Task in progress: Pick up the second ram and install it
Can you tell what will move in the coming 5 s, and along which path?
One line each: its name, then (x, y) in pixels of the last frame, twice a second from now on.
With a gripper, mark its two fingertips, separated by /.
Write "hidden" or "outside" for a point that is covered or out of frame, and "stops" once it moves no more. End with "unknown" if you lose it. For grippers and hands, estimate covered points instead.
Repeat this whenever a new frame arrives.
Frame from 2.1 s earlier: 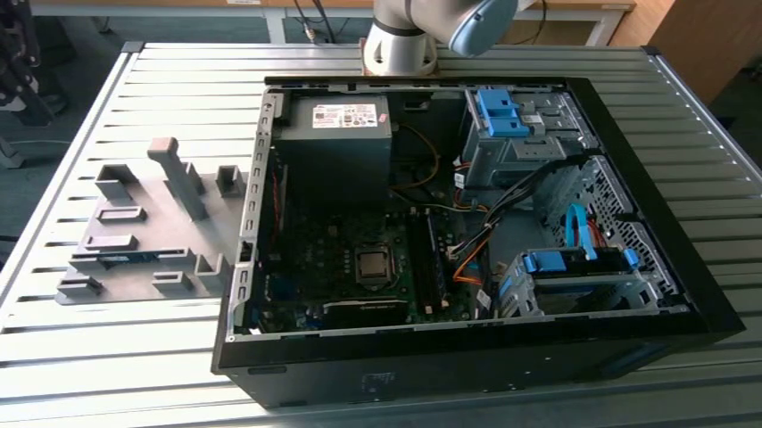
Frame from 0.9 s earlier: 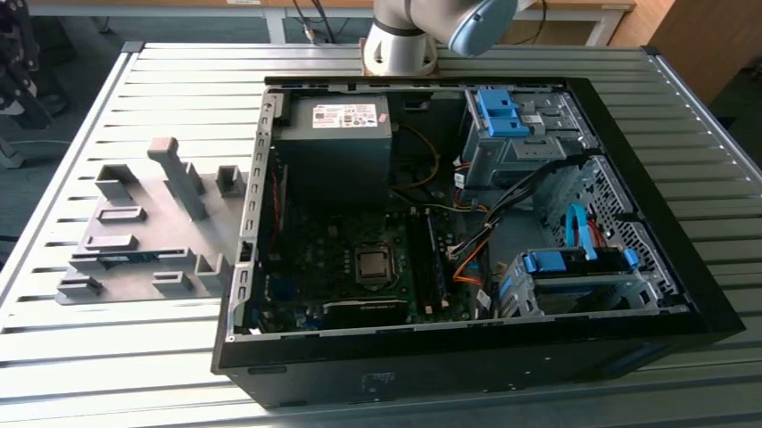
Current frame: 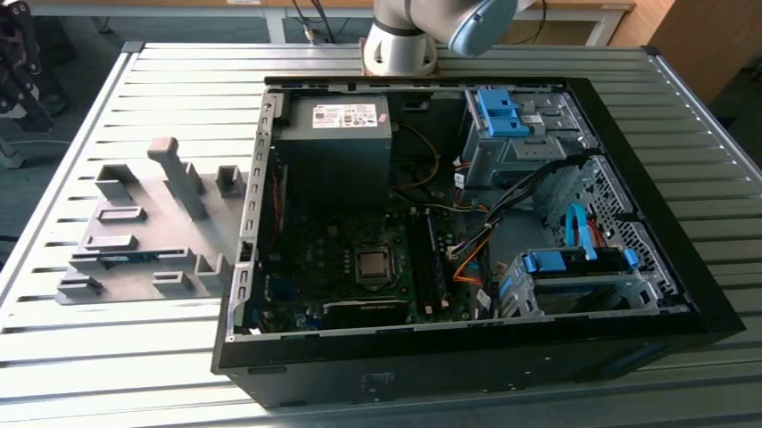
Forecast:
gripper: (44, 129)/(44, 130) (45, 130)/(45, 131) (47, 132)/(46, 132) (49, 134)/(48, 135) (49, 135)/(49, 135) (51, 137)/(51, 138) stops

